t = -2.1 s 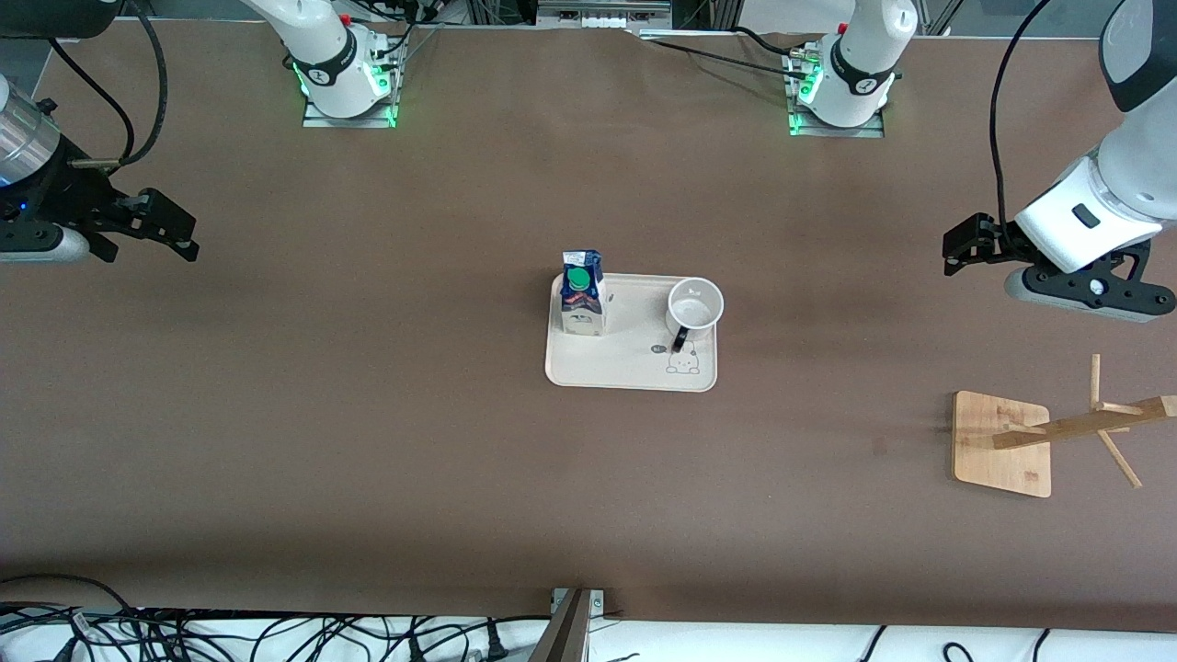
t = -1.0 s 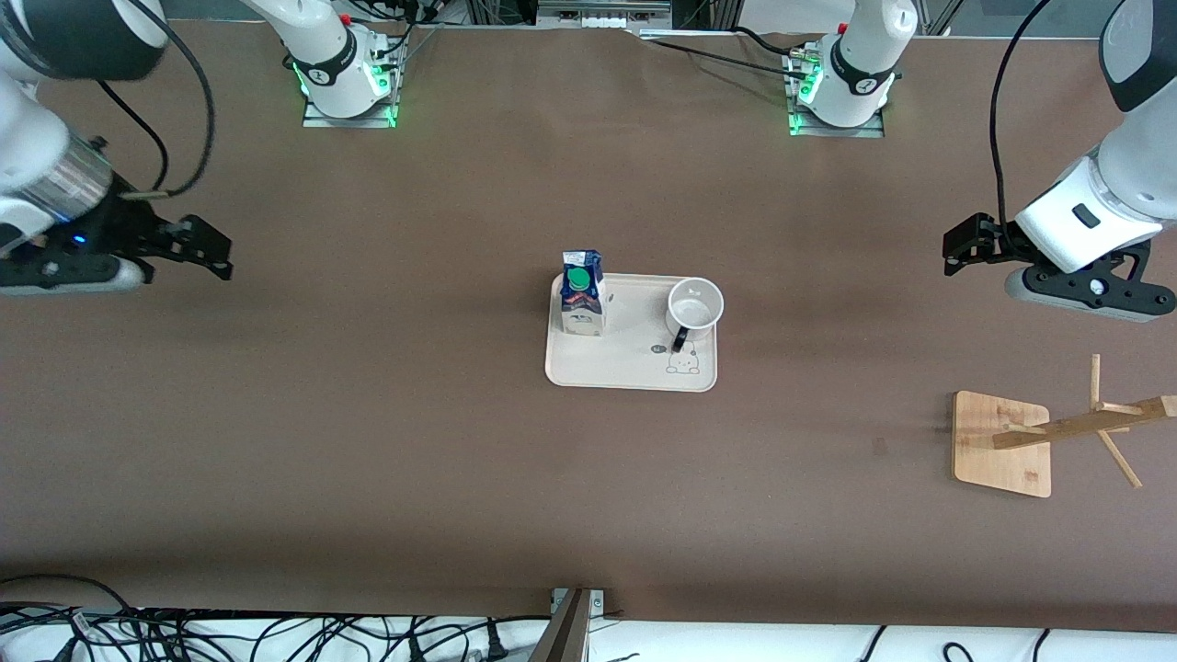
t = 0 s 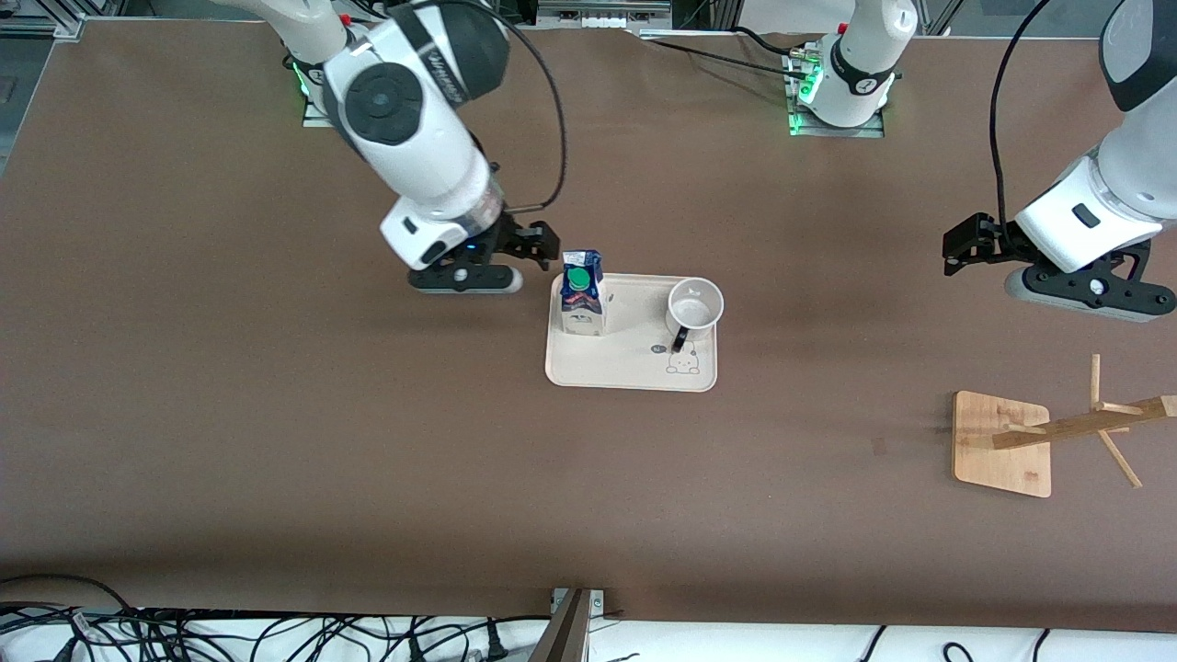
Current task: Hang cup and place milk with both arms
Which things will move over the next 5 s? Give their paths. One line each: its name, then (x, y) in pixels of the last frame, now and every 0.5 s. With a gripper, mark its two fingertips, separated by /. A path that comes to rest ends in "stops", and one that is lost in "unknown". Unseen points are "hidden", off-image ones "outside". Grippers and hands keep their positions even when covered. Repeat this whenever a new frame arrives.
blue and white milk carton: (581, 292) (581, 292) (581, 293) (575, 299) (537, 308) (435, 325) (318, 339) (284, 340) (280, 337) stops
robot's left gripper: (950, 268)/(1025, 283) (950, 268)/(1025, 283) (950, 268)/(1025, 283) (950, 268)/(1025, 283) (950, 268)/(1025, 283) (950, 268)/(1026, 283) (950, 268)/(1026, 283) (950, 268)/(1026, 283) (950, 267)/(1025, 282) (941, 268)/(1016, 283) (839, 291)/(905, 309)
robot's right gripper: (482, 265)/(542, 265) (547, 278)/(603, 283) (558, 281)/(612, 286) (567, 286)/(597, 289) (542, 296)/(557, 296) (400, 329)/(416, 327) (285, 343)/(297, 341) (267, 341)/(279, 339) (249, 344)/(290, 337) (209, 360)/(263, 352) (125, 324)/(191, 314)

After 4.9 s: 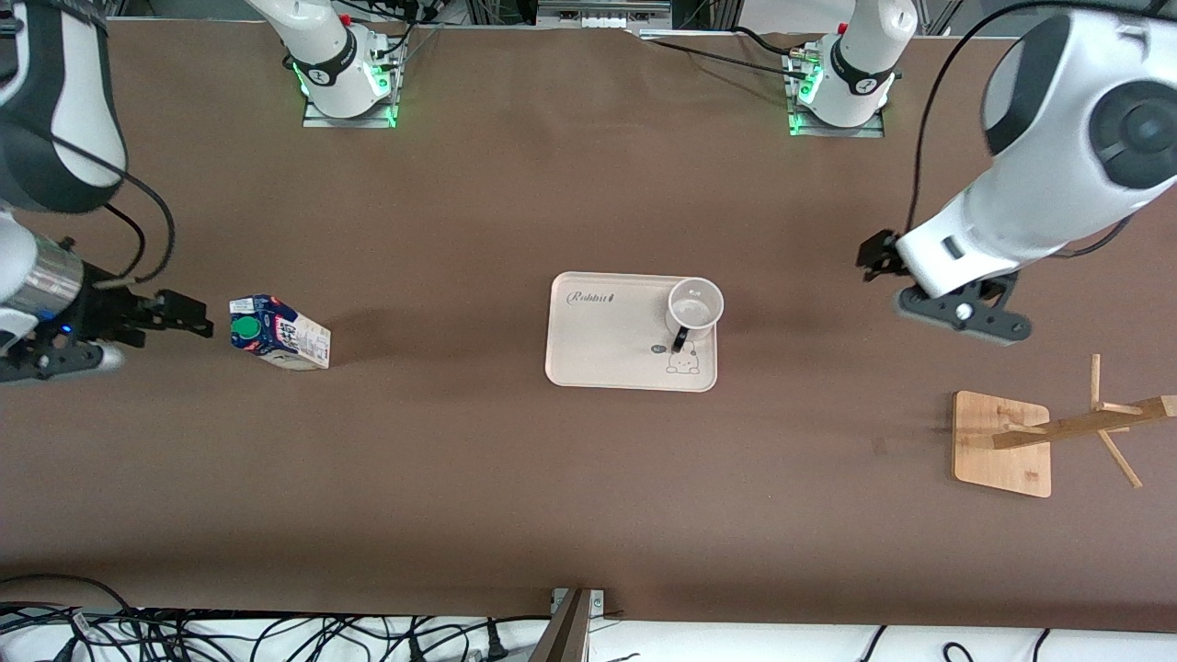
white smiley mug with black handle: (693, 309) (693, 309) hidden hidden (696, 310) (747, 332) (799, 354) (851, 375) (989, 380) (1046, 369) (1082, 366)
robot's left gripper: (875, 270)/(944, 290) (736, 307)/(793, 326) (659, 287)/(709, 308) (649, 288)/(695, 310) (655, 283)/(689, 300) (668, 295)/(672, 297) (683, 318)/(687, 320) (836, 345)/(840, 346) (977, 353)/(982, 354) (1034, 345)/(1039, 345) (1068, 345)/(1073, 345)
robot's right gripper: (148, 341)/(210, 333) (94, 304)/(165, 294) stops

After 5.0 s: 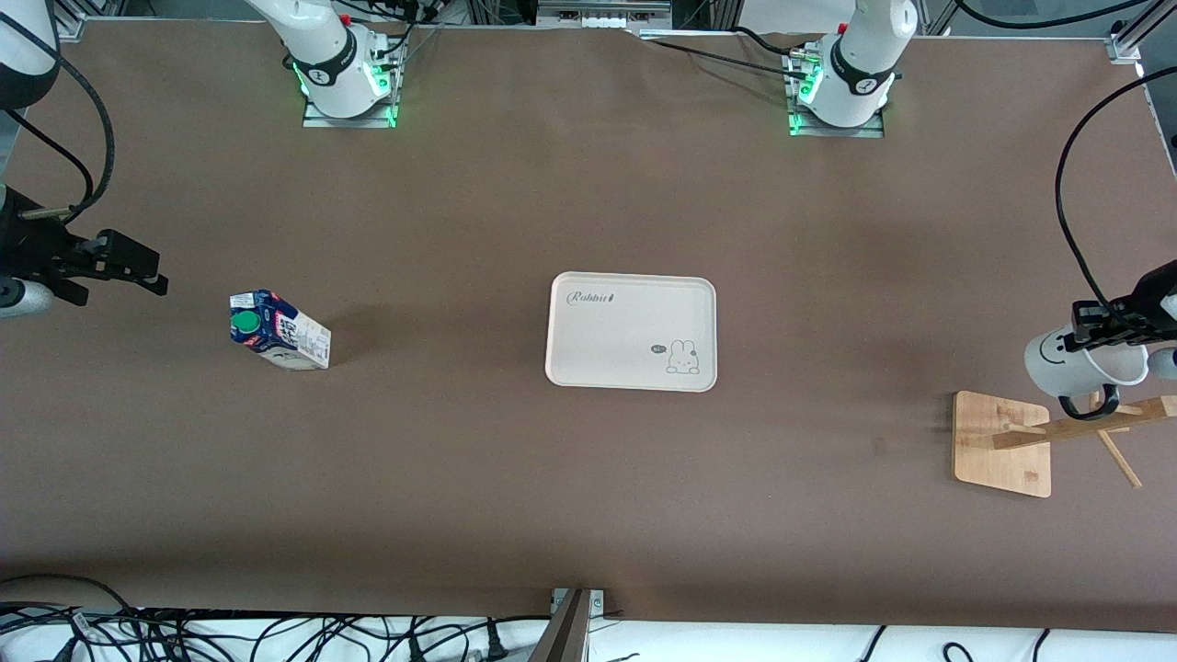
white smiley mug with black handle: (1083, 366) (1088, 366) (1092, 372) (1082, 426) (1080, 428) (1078, 421) stops
robot's left gripper: (1068, 345)/(1073, 345) (1073, 346)/(1078, 346) (1084, 346)/(1088, 346) (1060, 343)/(1109, 348) (1038, 341)/(1106, 349) (973, 335)/(1039, 341) (918, 318)/(987, 327) (924, 297)/(995, 309) (952, 261)/(1022, 265) (947, 244)/(1018, 249) (947, 246)/(1018, 252)

